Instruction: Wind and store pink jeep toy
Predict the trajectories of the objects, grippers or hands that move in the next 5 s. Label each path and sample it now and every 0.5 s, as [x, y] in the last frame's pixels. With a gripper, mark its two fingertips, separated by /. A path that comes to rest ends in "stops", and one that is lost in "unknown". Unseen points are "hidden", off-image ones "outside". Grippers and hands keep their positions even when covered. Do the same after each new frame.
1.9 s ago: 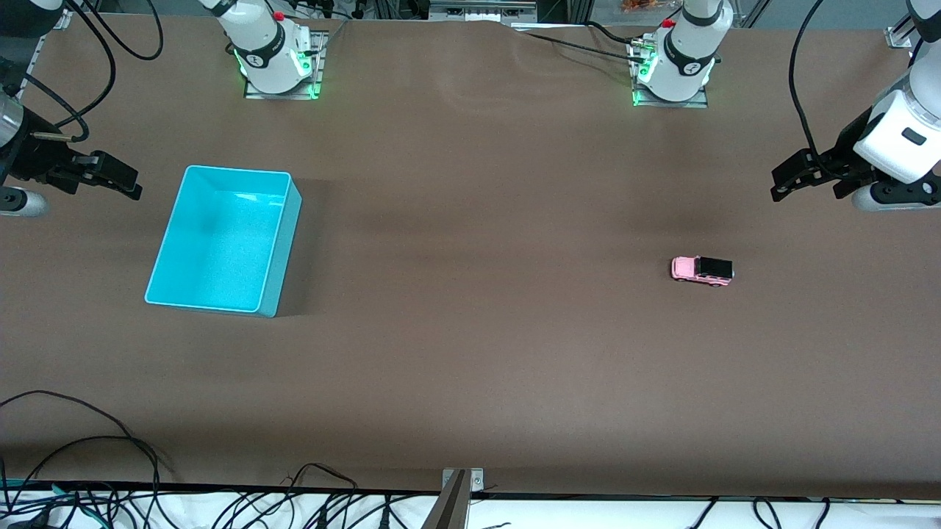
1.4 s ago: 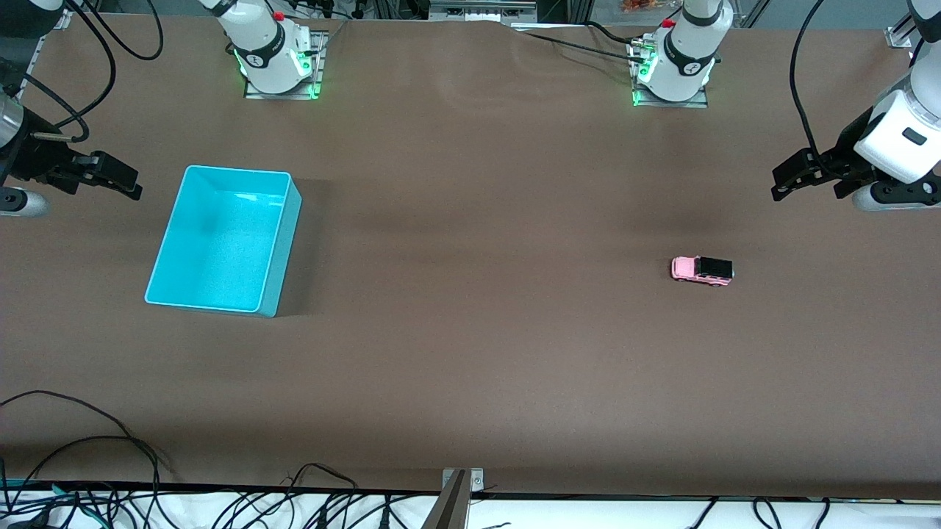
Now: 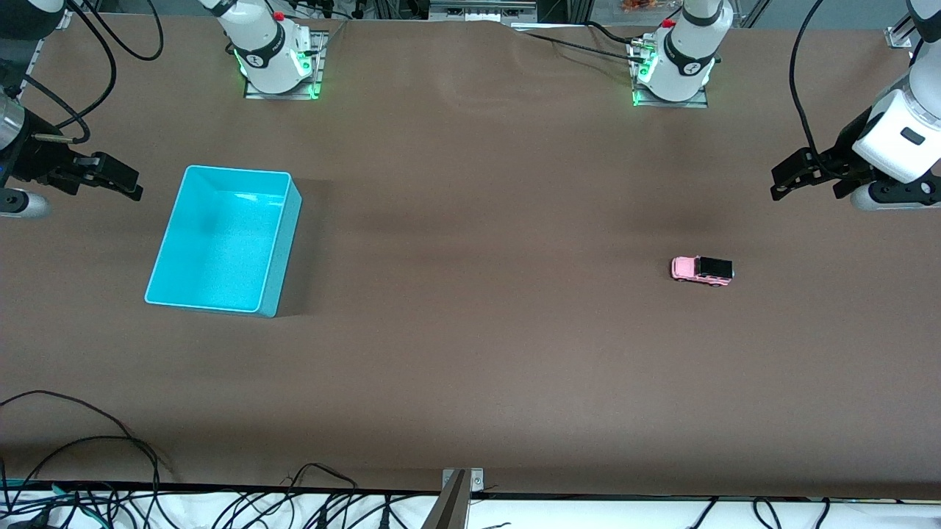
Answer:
robot's left gripper: [776, 194]/[833, 192] [774, 193]/[831, 192] [772, 193]/[829, 191] [774, 189]/[833, 188] [786, 184]/[846, 184] [789, 184]/[850, 185] [786, 180]/[848, 189] [767, 187]/[819, 217] [754, 192]/[790, 232] [760, 209]/[787, 254] [737, 216]/[762, 262]

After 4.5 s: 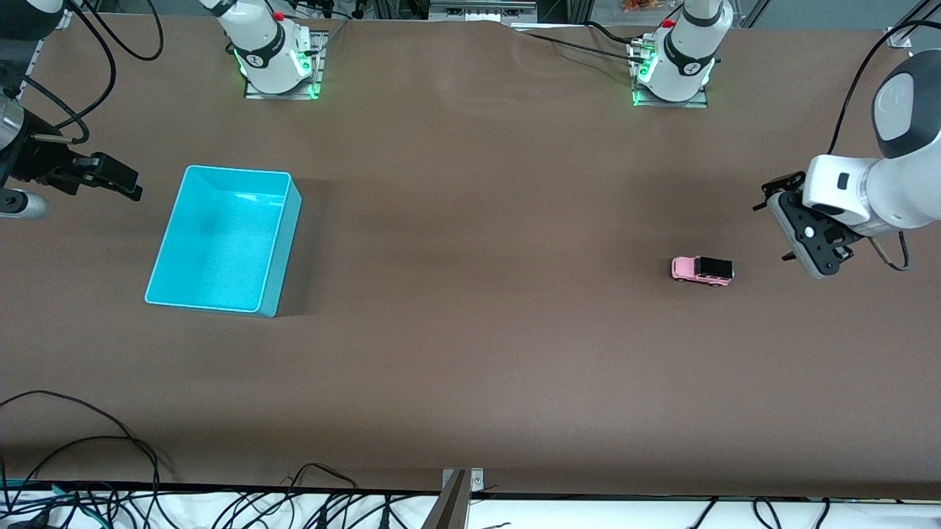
pink toy jeep: [703, 270] [703, 270] [703, 270] [703, 270] [703, 270] [703, 270] [703, 270] [702, 272] [703, 273] [711, 273] [729, 274]
robot's left gripper: [760, 209]/[787, 254] [737, 216]/[762, 262] [718, 237]/[730, 280] [720, 235]/[723, 273] [709, 242]/[710, 278] [720, 247]/[720, 283] [717, 251]/[716, 283] [714, 263]/[715, 282] [712, 263]/[715, 282] [712, 263]/[715, 282] [740, 263]/[743, 282]

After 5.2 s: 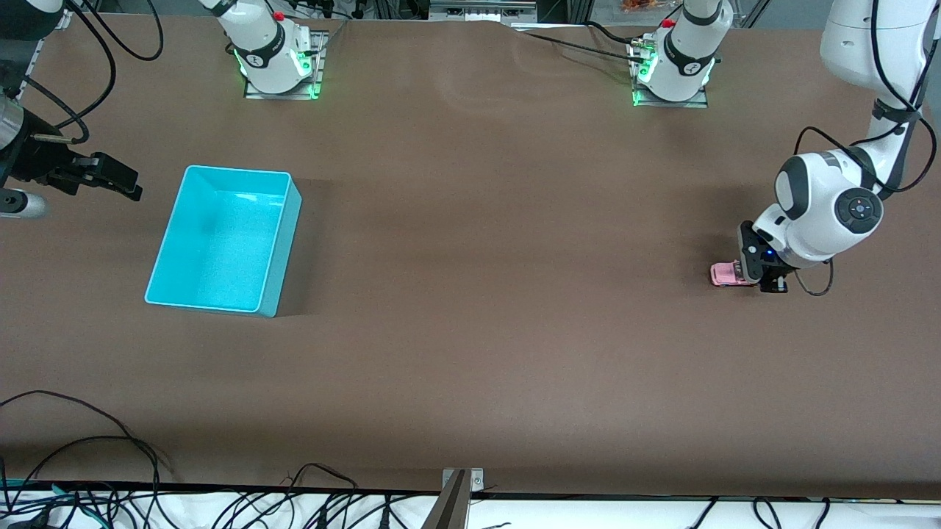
pink toy jeep: [741, 275] [767, 278] [784, 279] [785, 280] [749, 277] [676, 275] [578, 272] [462, 266] [371, 261] [316, 259] [316, 259]
robot's left gripper: [753, 263]/[757, 283] [779, 267]/[783, 287] [797, 269]/[800, 289] [803, 270]/[807, 292] [835, 261]/[844, 299] [858, 259]/[878, 298] [819, 275]/[855, 311] [739, 277]/[781, 305] [721, 239]/[766, 258] [741, 209]/[794, 216] [741, 224]/[794, 220]
robot's right gripper: [79, 189]/[136, 195] [79, 189]/[136, 195] [79, 189]/[136, 195] [79, 189]/[136, 195] [80, 190]/[137, 195] [80, 190]/[137, 195] [80, 190]/[137, 195] [80, 190]/[137, 195] [80, 190]/[137, 195] [84, 192]/[141, 197] [148, 218]/[204, 210]

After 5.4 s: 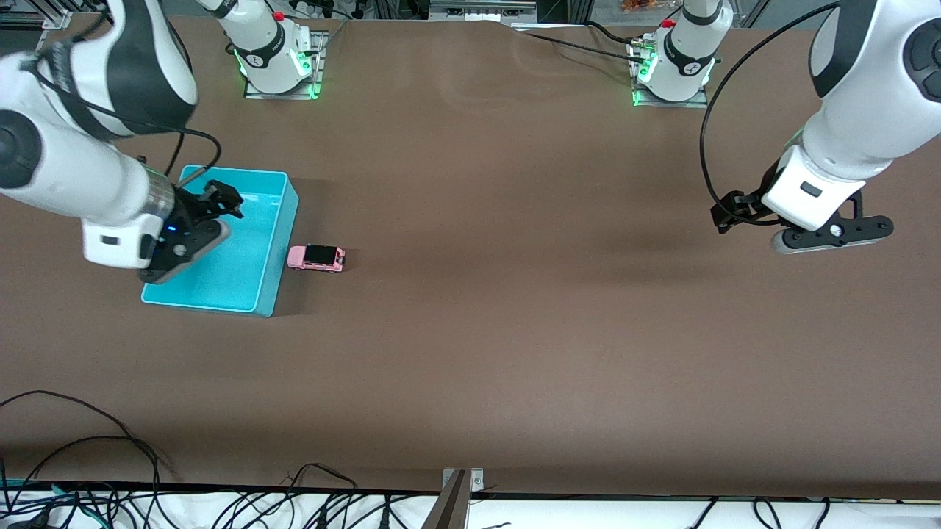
pink toy jeep: [316, 259] [316, 259] [316, 259] [316, 259] [304, 259] [293, 260] [281, 260] [198, 228] [206, 217] [220, 214] [234, 211]
robot's left gripper: [722, 226]/[778, 219] [728, 217]/[781, 212] [745, 209]/[799, 206] [746, 195]/[801, 194] [752, 178]/[809, 177] [750, 178]/[805, 178] [761, 191]/[818, 190] stops
robot's right gripper: [194, 245]/[236, 214] [273, 272]/[296, 233] [307, 268]/[322, 230] [318, 266]/[329, 229] [315, 265]/[321, 237] [314, 270]/[318, 251] [271, 268]/[277, 246] [188, 235]/[195, 212] [201, 226]/[205, 206] [229, 223]/[232, 205] [238, 219]/[241, 197]

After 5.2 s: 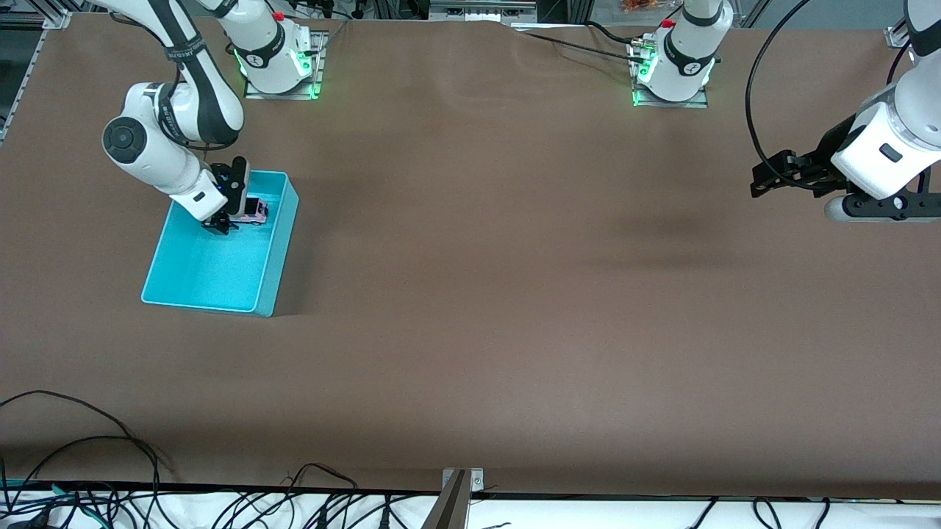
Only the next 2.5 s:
robot's right gripper: [233, 227]/[239, 195] [190, 253]/[209, 215] [126, 239]/[173, 210] [67, 191]/[125, 182] [58, 190]/[117, 190] [54, 191]/[114, 192]

